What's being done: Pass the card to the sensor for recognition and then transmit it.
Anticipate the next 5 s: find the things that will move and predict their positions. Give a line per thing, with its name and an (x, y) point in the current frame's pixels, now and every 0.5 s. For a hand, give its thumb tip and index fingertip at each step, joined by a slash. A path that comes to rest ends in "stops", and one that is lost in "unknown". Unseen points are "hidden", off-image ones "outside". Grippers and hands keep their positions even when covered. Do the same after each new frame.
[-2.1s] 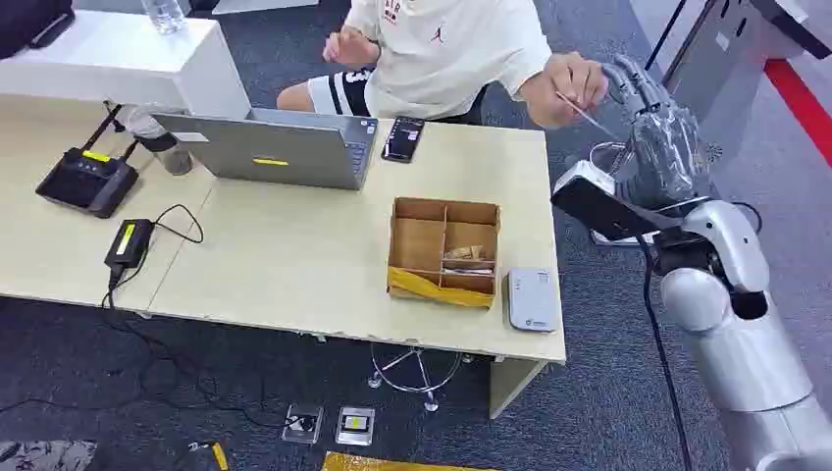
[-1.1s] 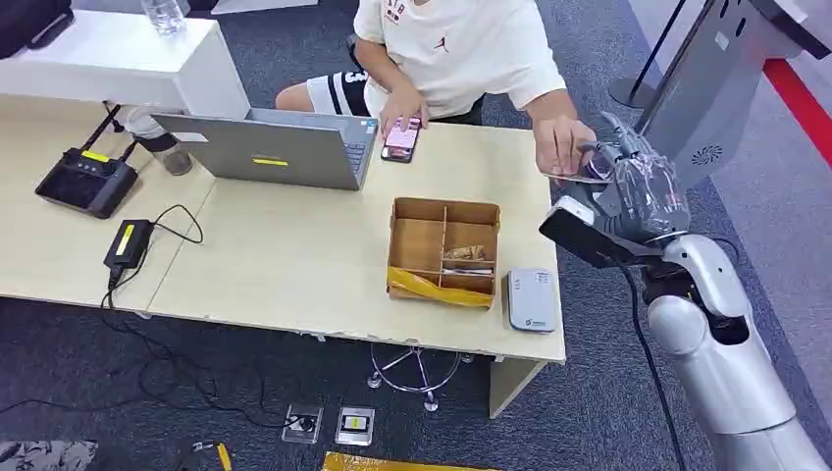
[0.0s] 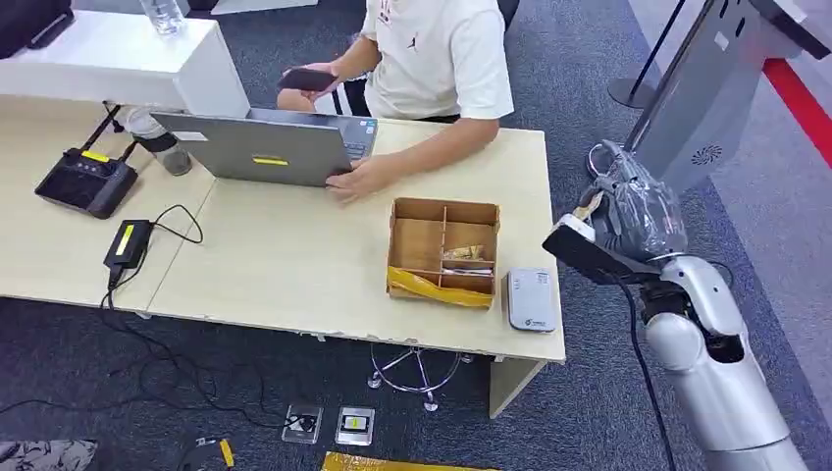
gold patterned card: (590, 206) (583, 233) (574, 248) (584, 257) (588, 275) (570, 282) (555, 287) (550, 295) (546, 303) (558, 290) (641, 191)
black smartphone: (307, 79) (327, 97) (267, 90) (263, 119) (264, 123) stops
gray laptop: (276, 148) (285, 150) (313, 153) stops
robot hand: (594, 208)/(589, 194) (588, 235)/(583, 220) (580, 250)/(578, 234) (595, 260)/(595, 246) (601, 277)/(602, 264) (583, 286)/(584, 272) (566, 292)/(567, 278) (562, 301)/(563, 286) (557, 309)/(560, 295) (569, 297)/(570, 283) (650, 203)/(646, 184)
human hand on the left: (298, 70)/(289, 85) (310, 84)/(311, 106) (259, 79)/(246, 92) (281, 113)/(244, 117) (282, 112)/(252, 106) (287, 107)/(267, 97) (303, 108)/(289, 106) (321, 113)/(305, 111) (339, 118)/(322, 116) (337, 118)/(318, 116) (334, 117)/(315, 113)
human hand on the right: (348, 164)/(326, 181) (365, 169)/(337, 184) (395, 175)/(364, 190) (402, 169)/(372, 189) (400, 161)/(377, 189) (397, 158)/(377, 187) (418, 162)/(407, 185) (476, 174)/(481, 182) (533, 186)/(556, 179) (578, 165)/(578, 177) (549, 140)/(561, 161)

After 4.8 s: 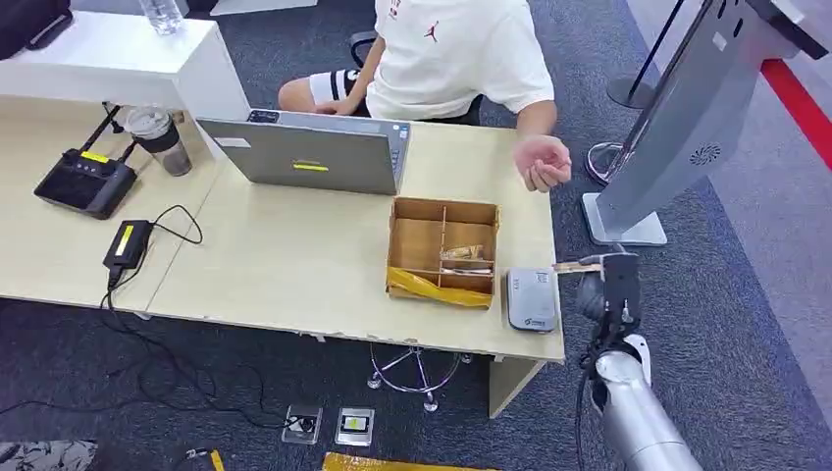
gold patterned card: (577, 267) (737, 78) (672, 1) hidden (508, 127) (447, 165) stops
robot hand: (586, 275)/(584, 260) (745, 96)/(738, 69) (689, 18)/(689, 0) (576, 83)/(581, 55) (560, 104)/(581, 48) (536, 170)/(573, 109) (471, 264)/(476, 199) (433, 292)/(434, 224) (425, 304)/(424, 238) (435, 301)/(436, 237) (447, 294)/(451, 232)
human hand on the left: (335, 117)/(316, 113) (333, 117)/(313, 112) (333, 117)/(313, 112) (334, 117)/(315, 112) (334, 117)/(315, 112) (335, 117)/(316, 113) (335, 117)/(316, 115) (334, 117)/(315, 115) (282, 98)/(262, 112) (265, 110)/(245, 118) (270, 113)/(251, 119)
human hand on the right: (566, 161)/(566, 177) (525, 108)/(554, 137) (538, 44)/(578, 83) (543, 81)/(571, 102) (497, 120)/(501, 134) (446, 154)/(455, 159) (446, 160)/(454, 173) stops

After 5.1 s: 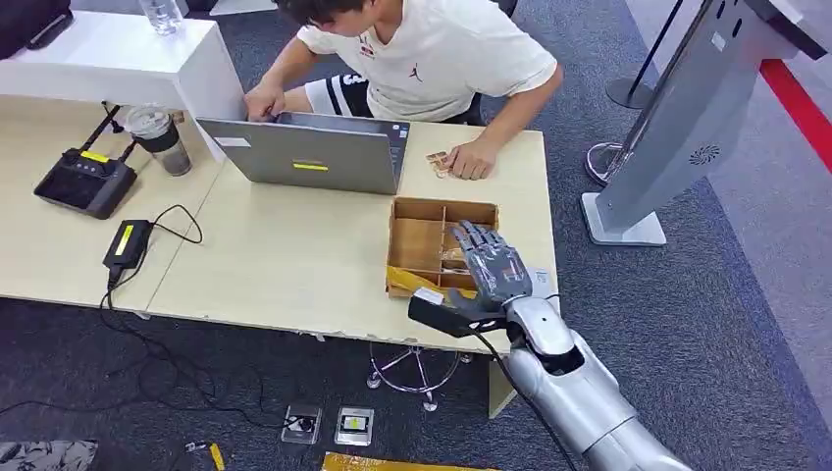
robot hand: (450, 293)/(454, 230) (454, 288)/(454, 230) (459, 285)/(459, 230) (465, 284)/(463, 243) (474, 280)/(473, 259) (479, 281)/(476, 263) (480, 282)/(477, 263) (473, 293)/(472, 239) (469, 298)/(468, 241) (468, 294)/(465, 248) (471, 288)/(468, 262)
human hand on the left: (272, 113)/(252, 118) (272, 99)/(248, 107) (282, 91)/(263, 96) (334, 116)/(321, 121) (308, 116)/(295, 121) stops
human hand on the right: (443, 163)/(452, 173) (445, 163)/(451, 173) (447, 163)/(452, 173) (447, 163)/(452, 173) (451, 165)/(456, 174) (449, 164)/(455, 173) (445, 161)/(454, 172) (447, 120)/(446, 138) (456, 146)/(450, 159) (454, 156)/(448, 166) (452, 158)/(447, 171)

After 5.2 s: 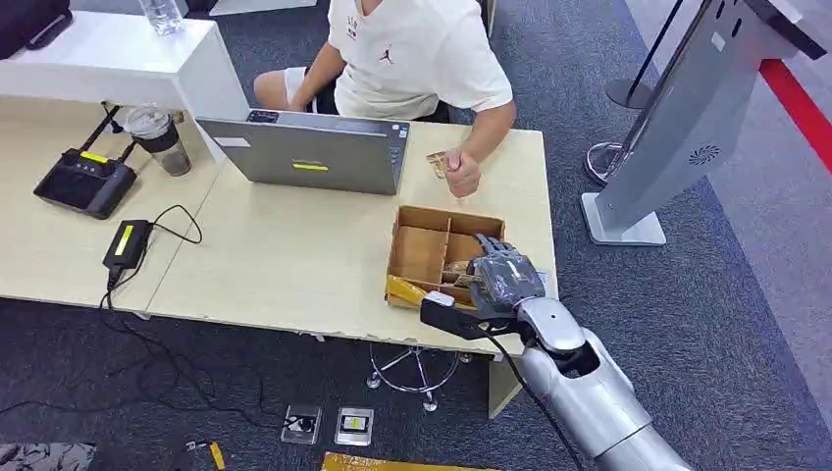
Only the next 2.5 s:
gold patterned card: (468, 276) (471, 279) (481, 263) (505, 212) (548, 139) (590, 67)
robot hand: (473, 286)/(469, 268) (476, 286)/(473, 268) (487, 265)/(484, 246) (514, 208)/(512, 188) (557, 141)/(558, 118) (599, 74)/(604, 49)
human hand on the right: (451, 159)/(447, 173) (452, 160)/(447, 174) (455, 157)/(450, 171) (466, 144)/(464, 157) (490, 115)/(500, 123) (513, 86)/(537, 88)

